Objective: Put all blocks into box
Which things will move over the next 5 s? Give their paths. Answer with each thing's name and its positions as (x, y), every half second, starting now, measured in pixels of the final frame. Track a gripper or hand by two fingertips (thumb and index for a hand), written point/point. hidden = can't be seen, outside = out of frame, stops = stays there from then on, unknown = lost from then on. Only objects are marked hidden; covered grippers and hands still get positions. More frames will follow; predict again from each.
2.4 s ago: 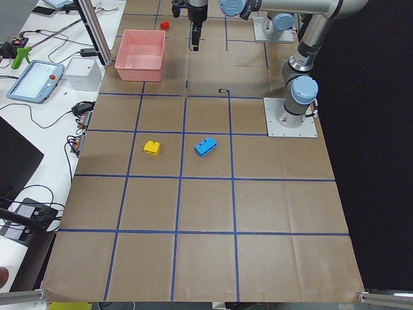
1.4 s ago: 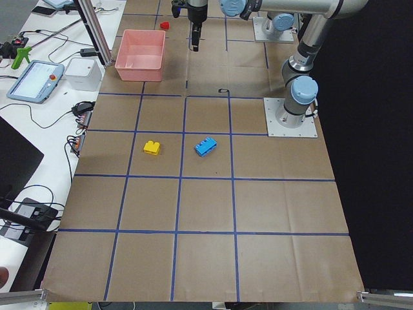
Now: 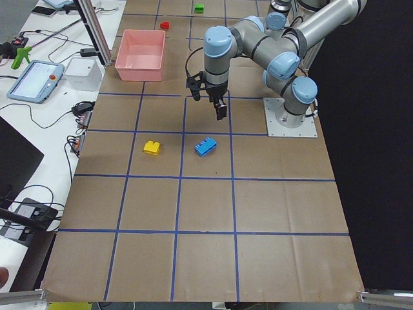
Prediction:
blue block: (205, 147) (205, 147) (205, 147) (205, 147) (205, 147) (206, 148) (206, 148) (206, 148) (201, 145) (196, 143) (190, 132)
robot's left gripper: (219, 119)/(212, 103) (229, 119)/(216, 106) (222, 133)/(209, 121) (214, 150)/(203, 138) (211, 154)/(200, 142) (209, 155)/(199, 143) (210, 156)/(200, 144) (209, 155)/(200, 145) (208, 155)/(201, 146) (203, 155)/(197, 146) (186, 140)/(180, 129)
robot's right gripper: outside outside outside outside (204, 0)/outside (201, 4)/outside (200, 7)/outside (200, 10)/(199, 2) (199, 10)/(199, 5) (197, 5)/outside outside

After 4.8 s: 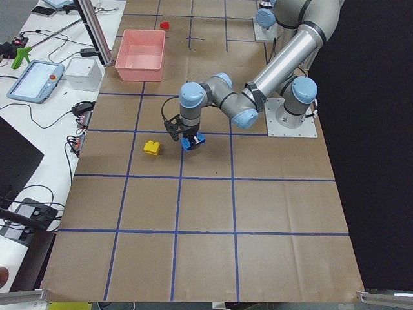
blue block: (193, 141) (183, 117) (173, 93) (164, 71) (156, 59) (149, 46) (144, 46) (142, 59) (138, 62) (134, 62) hidden
robot's left gripper: (192, 148)/(186, 138) (178, 121)/(173, 110) (169, 95)/(166, 84) (159, 78)/(160, 68) (149, 67)/(151, 57) (141, 48)/(142, 40) (142, 47)/(143, 39) (142, 52)/(143, 43) (137, 47)/(138, 36) (136, 63)/(135, 50) (143, 101)/(146, 86)
robot's right gripper: outside (178, 5)/(175, 0) (159, 29)/(153, 25) (146, 43)/(139, 38) (147, 40)/(137, 33) (152, 17)/(145, 9) (157, 8)/outside (162, 20)/(161, 10) (165, 27)/(165, 18) (166, 29)/(166, 21) (166, 27)/(166, 24)

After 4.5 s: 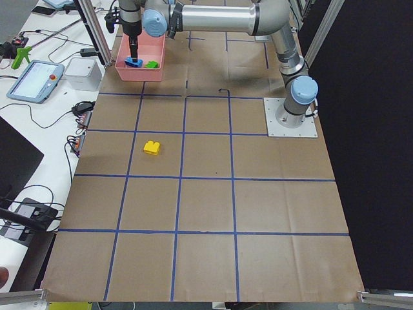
yellow block: (152, 148) (152, 148) (152, 148) (152, 148) (152, 148) (151, 148) (151, 149) (150, 149) (147, 129) (143, 103) (138, 76)
red block: hidden (164, 21) (160, 7) (150, 15) (140, 26) (139, 35) (146, 41) (153, 48) hidden hidden hidden
robot's left gripper: (135, 62)/(135, 49) (143, 100)/(145, 85) (144, 130)/(152, 113) (145, 144)/(152, 128) (150, 153)/(157, 138) (153, 156)/(159, 141) (150, 156)/(156, 143) (149, 155)/(153, 145) (143, 149)/(147, 139) (135, 123)/(139, 113) (137, 84)/(137, 74)
robot's right gripper: (166, 29)/(166, 21) (166, 28)/(166, 24) (163, 10)/(163, 7) (149, 12)/(147, 8) (139, 33)/(137, 29) (140, 37)/(135, 28) (141, 34)/(136, 22) (157, 16)/(151, 5) outside outside outside

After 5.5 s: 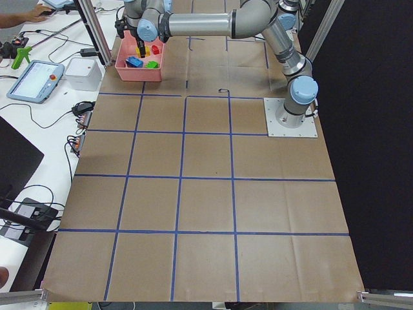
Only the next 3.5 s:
human hand: (46, 19)/(52, 11) (41, 23)/(46, 18) (35, 28)/(39, 25) stops
robot's left gripper: (143, 58)/(141, 50) (143, 63)/(140, 55) (143, 58)/(140, 46) (157, 53)/(157, 41) (183, 52)/(186, 40) (192, 50)/(195, 38) (191, 55)/(193, 42) (191, 54)/(194, 41)

